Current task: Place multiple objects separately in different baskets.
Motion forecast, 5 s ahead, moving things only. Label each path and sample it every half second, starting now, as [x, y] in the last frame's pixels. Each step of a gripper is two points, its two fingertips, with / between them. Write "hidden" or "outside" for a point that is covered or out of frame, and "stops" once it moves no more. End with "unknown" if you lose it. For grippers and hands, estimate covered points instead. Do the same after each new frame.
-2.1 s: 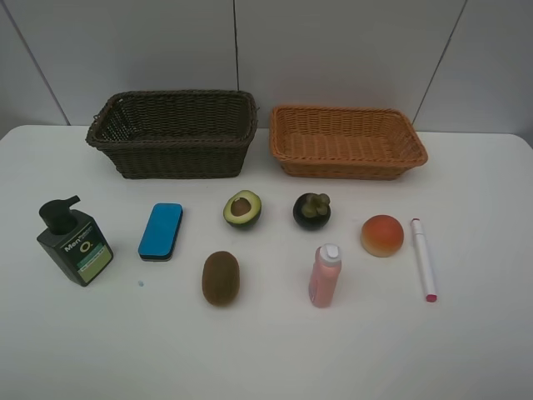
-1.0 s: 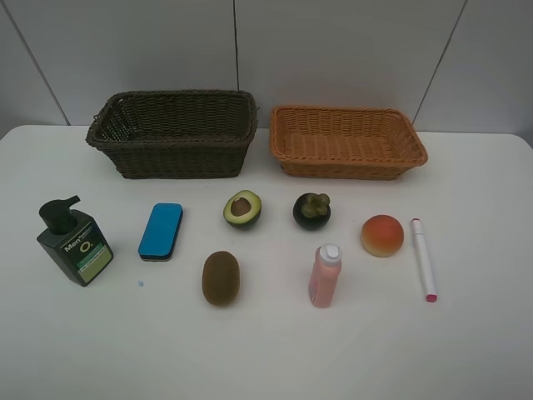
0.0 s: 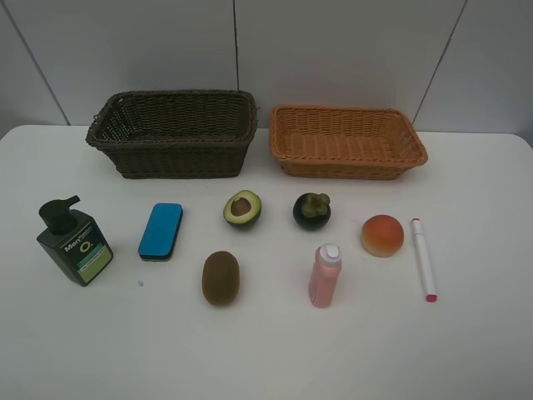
dark green pump bottle: [75, 243] [75, 243] [75, 243] [75, 243] [75, 243] [73, 241] [73, 216] [93, 98] [122, 118] [141, 118] [146, 118]
left gripper: outside [0, 198]/[65, 218] [15, 190]/[74, 206] [27, 203]/[81, 219] [40, 229]/[88, 243] [46, 234]/[87, 245] [53, 209]/[87, 219] [75, 91]/[109, 99] [103, 116]/[129, 117] [93, 87]/[141, 80] [87, 149]/[146, 144]

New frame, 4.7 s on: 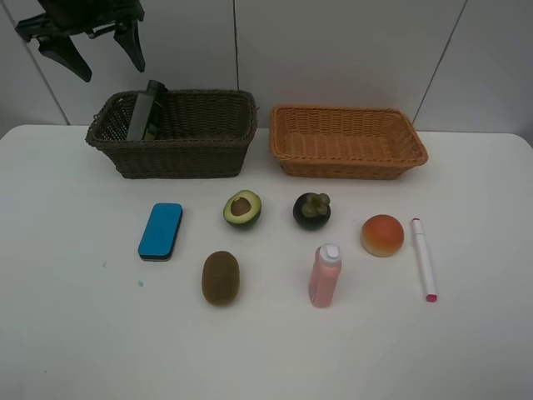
blue board eraser: [161, 232] [161, 232] [161, 232] [161, 232] [160, 232] [162, 134] [166, 116] [170, 137] hidden hidden hidden
left gripper: [87, 82]/[142, 72] [86, 201]/[149, 201] [122, 229]/[181, 233] [129, 240]/[183, 244] [141, 242]/[177, 245] [145, 143]/[179, 142] [141, 116]/[180, 112] [145, 116]/[188, 111] [155, 144]/[201, 140] [166, 201]/[217, 202] [177, 258]/[233, 263]

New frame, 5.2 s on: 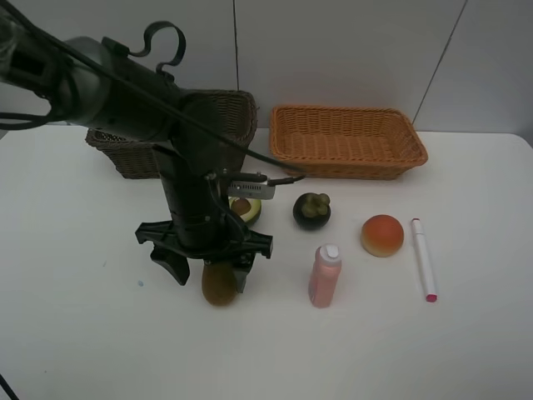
brown kiwi: [221, 278] [218, 279] [230, 260] [285, 159] [312, 124] [325, 139] [319, 131] stops
left gripper: [182, 285]/[241, 292] [194, 295]/[237, 301] [211, 278]/[250, 284] [268, 173]/[305, 175] [292, 132]/[326, 132] [279, 132]/[327, 132] [255, 148]/[310, 148] [220, 190]/[277, 194] [210, 210]/[265, 215] [216, 206]/[268, 211] [217, 217]/[267, 222]

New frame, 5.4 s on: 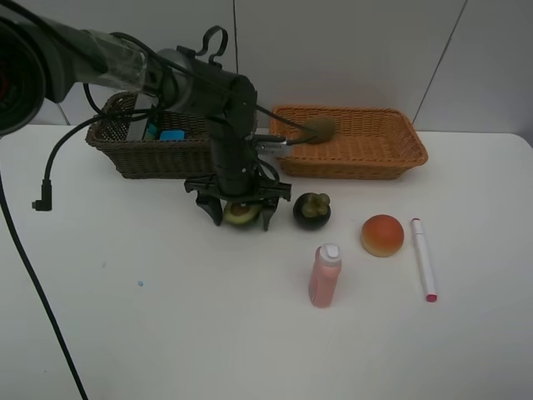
avocado half: [242, 209] [262, 171] [303, 120] [308, 139] [306, 147] stops
left gripper: [218, 225]/[266, 231] [245, 187]/[284, 188] [287, 133]/[324, 128] [293, 127]/[337, 122] [274, 142]/[324, 139] [186, 158]/[234, 161] [78, 174]/[116, 175] [0, 204]/[0, 205] outside outside outside

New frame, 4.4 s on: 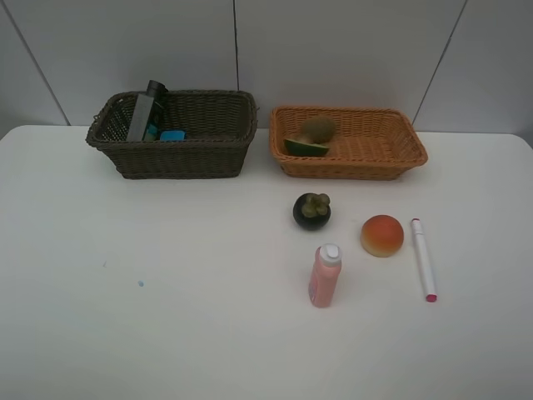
right gripper: outside outside outside outside outside [456, 257]/[525, 267] [441, 260]/[504, 267] [420, 264]/[476, 268] [407, 273]/[457, 275] [410, 271]/[453, 272] [423, 272]/[440, 272]

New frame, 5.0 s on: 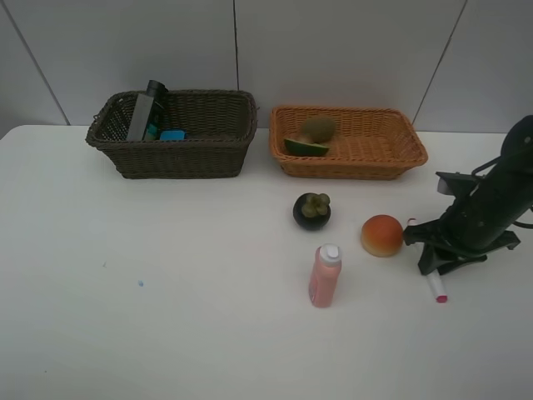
white marker with pink ends: [427, 260] [431, 236] [433, 199] [414, 151] [382, 110] [309, 90] [243, 87] [208, 116] [205, 139] stops
right gripper: [423, 274]/[440, 274] [427, 251]/[444, 250] [428, 213]/[446, 212] [409, 165]/[425, 165] [378, 125]/[391, 125] [307, 108]/[319, 106] [243, 105]/[254, 103] [207, 109]/[221, 108] [218, 124]/[245, 116] [256, 170]/[297, 150] [288, 226]/[324, 201]

